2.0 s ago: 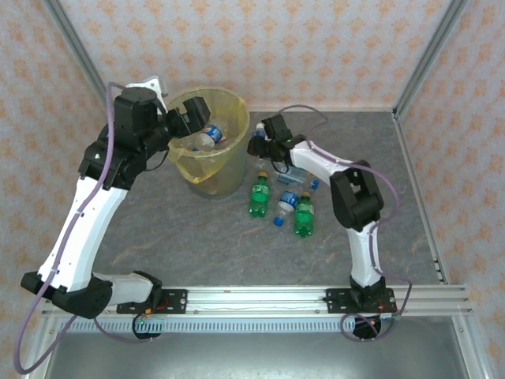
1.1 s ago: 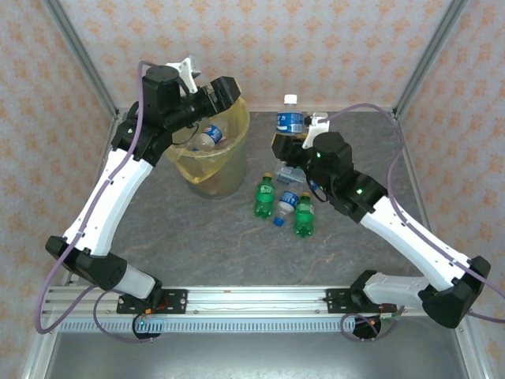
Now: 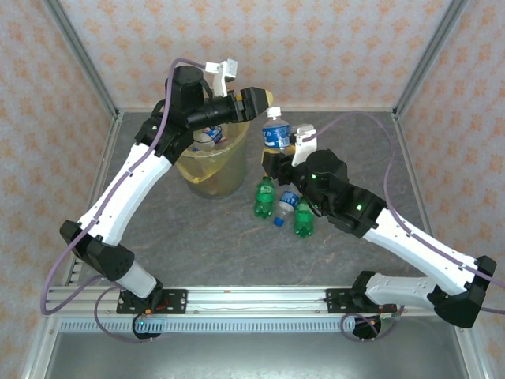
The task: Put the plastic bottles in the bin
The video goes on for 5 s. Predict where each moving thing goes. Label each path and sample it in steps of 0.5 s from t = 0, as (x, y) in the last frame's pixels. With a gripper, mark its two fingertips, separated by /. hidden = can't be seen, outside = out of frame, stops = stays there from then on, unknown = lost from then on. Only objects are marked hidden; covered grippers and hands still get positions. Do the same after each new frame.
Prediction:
clear bottle with white cap and blue label: (277, 143) (276, 143) (276, 143) (260, 130) (211, 105) (203, 117) (201, 126) (202, 127) (201, 125) stops
robot's left gripper: (256, 100)/(270, 96) (266, 106)/(278, 105) (273, 109)/(278, 109) (254, 97)/(260, 96) (180, 73)/(187, 71) (181, 82)/(189, 81) (195, 95)/(203, 94) (194, 93)/(202, 92) (194, 76)/(204, 75) (200, 92)/(211, 91) (180, 94)/(209, 91)
robot's right gripper: (267, 149)/(283, 145) (266, 150)/(282, 145) (266, 150)/(282, 146) (263, 149)/(296, 141) (276, 148)/(309, 143) (276, 148)/(309, 144) (274, 147)/(308, 143) (275, 147)/(308, 143) (276, 147)/(310, 143) (283, 147)/(316, 145) (278, 149)/(311, 147)

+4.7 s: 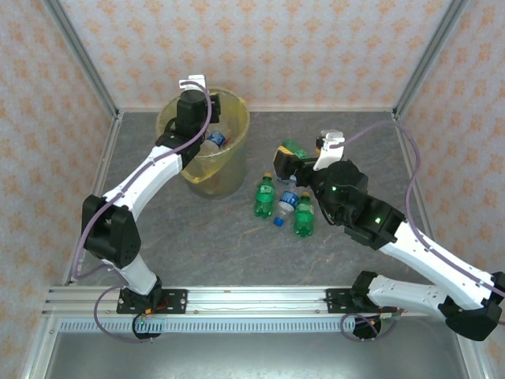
clear bottle with pale blue label: (296, 177) (296, 177) (296, 177) (296, 177) (296, 177) (295, 177) (289, 174) (285, 170) (282, 169) (279, 167) (276, 164)
robot's left gripper: (193, 96)/(211, 95) (172, 83)/(204, 78) (173, 77)/(206, 71) (188, 111)/(215, 104) (189, 114)/(214, 107) (183, 118)/(209, 111) (181, 119)/(207, 112) (182, 119)/(209, 111) (181, 117)/(208, 110) (178, 117)/(205, 109) (176, 117)/(203, 109)
robot's right gripper: (282, 148)/(315, 146) (278, 149)/(311, 146) (283, 151)/(316, 153) (298, 179)/(324, 188) (307, 182)/(328, 194) (301, 167)/(321, 179) (290, 173)/(309, 183) (280, 178)/(298, 184) (275, 172)/(294, 176) (268, 171)/(287, 172) (267, 167)/(286, 167)

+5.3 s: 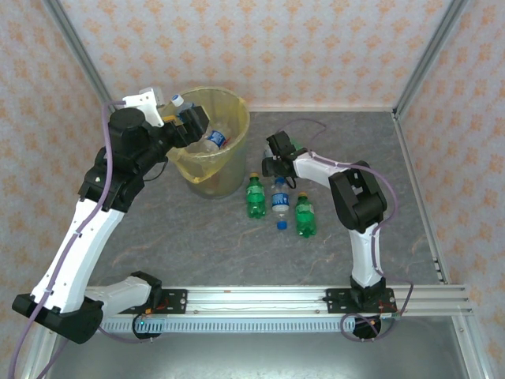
clear bottle with pale blue label: (275, 164) (284, 141) (287, 131) (286, 130) (285, 130) (283, 130) (257, 117) (213, 99) (207, 107) (216, 125) (219, 132)
green bottle with yellow cap: (292, 157) (289, 161) (285, 163) (281, 165) (279, 166) (284, 163) (287, 162) stops
robot's left gripper: (174, 117)/(201, 109) (176, 115)/(202, 106) (209, 108)/(226, 97) (249, 108)/(264, 99) (267, 113)/(282, 106) (280, 117)/(291, 114) (260, 102)/(271, 97) (189, 82)/(206, 76) (196, 97)/(217, 92) (190, 87)/(220, 79) (189, 95)/(217, 87)
robot's right gripper: (268, 169)/(282, 168) (272, 143)/(287, 143) (290, 131)/(305, 132) (280, 137)/(295, 135) (273, 138)/(289, 136) (270, 137)/(288, 134) (275, 140)/(307, 137) (280, 140)/(312, 138) (282, 140)/(314, 139) (286, 140)/(319, 142) (297, 148)/(323, 153)

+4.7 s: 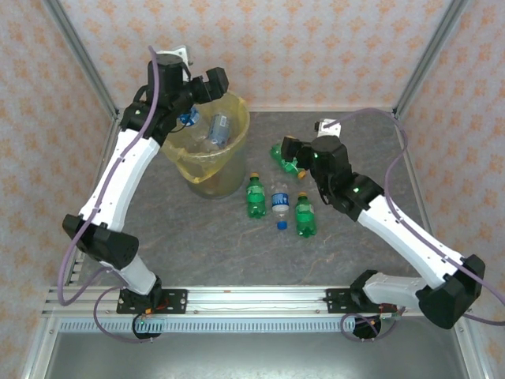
green bottle with yellow cap: (287, 161) (287, 161) (287, 161) (287, 161) (287, 160) (280, 150) (272, 140) (265, 130) (254, 126) (220, 107) (188, 112)
robot's left gripper: (190, 84)/(219, 75) (191, 103)/(218, 95) (182, 107)/(210, 97) (184, 113)/(211, 104) (184, 114)/(211, 104) (184, 114)/(210, 103) (207, 108)/(227, 96) (245, 117)/(264, 108) (257, 116)/(269, 112) (206, 90)/(218, 84) (174, 100)/(191, 96)
robot's right gripper: (290, 139)/(322, 142) (291, 157)/(315, 161) (281, 158)/(301, 160) (282, 169)/(300, 170) (288, 175)/(300, 175) (292, 175)/(298, 175) (286, 150)/(293, 149) (266, 153)/(273, 150) (260, 156)/(275, 151) (266, 147)/(300, 140) (268, 149)/(302, 142)

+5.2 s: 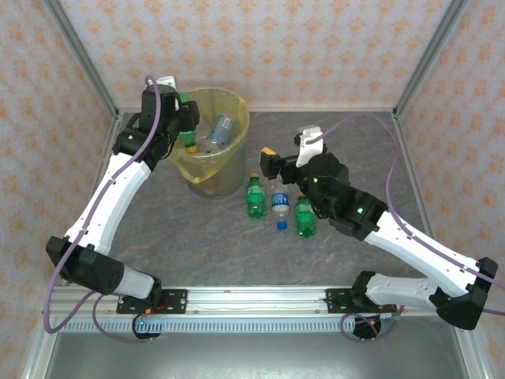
green bottle with yellow cap: (186, 120) (189, 154) stops
green bottle with yellow cap: (305, 216) (305, 216) (305, 216) (305, 216) (305, 216) (303, 212) (301, 209) (302, 208) (303, 208) (306, 196) (308, 177)
robot's left gripper: (172, 109)/(190, 107) (166, 111)/(193, 106) (187, 111)/(217, 105) (211, 116)/(239, 111) (220, 114)/(247, 110) (233, 121)/(260, 119) (231, 123)/(257, 121) (230, 123)/(256, 121) (228, 124)/(255, 121) (225, 125)/(252, 121) (237, 128)/(257, 121)
robot's right gripper: (267, 149)/(301, 142) (269, 148)/(303, 143) (281, 156)/(314, 158) (298, 195)/(324, 199) (308, 214)/(329, 220) (301, 216)/(322, 223) (298, 219)/(320, 225) (296, 207)/(321, 210) (294, 211)/(313, 212) (296, 215)/(311, 216) (304, 189)/(319, 189)

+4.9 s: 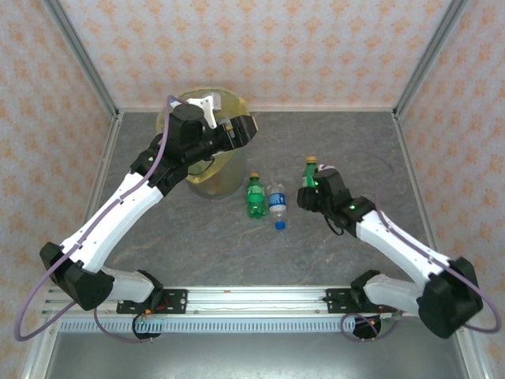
green bottle with yellow cap: (310, 182) (298, 159) (291, 157) (284, 155) (271, 142) (244, 118) (203, 118) (201, 126) (200, 134) stops
robot's left gripper: (232, 129)/(253, 122) (256, 130)/(271, 125) (268, 131)/(281, 128) (276, 134)/(286, 132) (279, 124)/(286, 123) (224, 84)/(232, 81) (187, 95)/(198, 92) (187, 119)/(210, 115) (188, 113)/(217, 106) (204, 107)/(233, 102) (203, 107)/(232, 102)
robot's right gripper: (303, 194)/(318, 195) (290, 173)/(306, 171) (274, 173)/(290, 169) (273, 170)/(289, 167) (267, 169)/(297, 162) (279, 164)/(311, 160) (281, 168)/(312, 163) (284, 172)/(315, 168) (278, 177)/(307, 177) (277, 206)/(296, 208) (274, 222)/(288, 224)

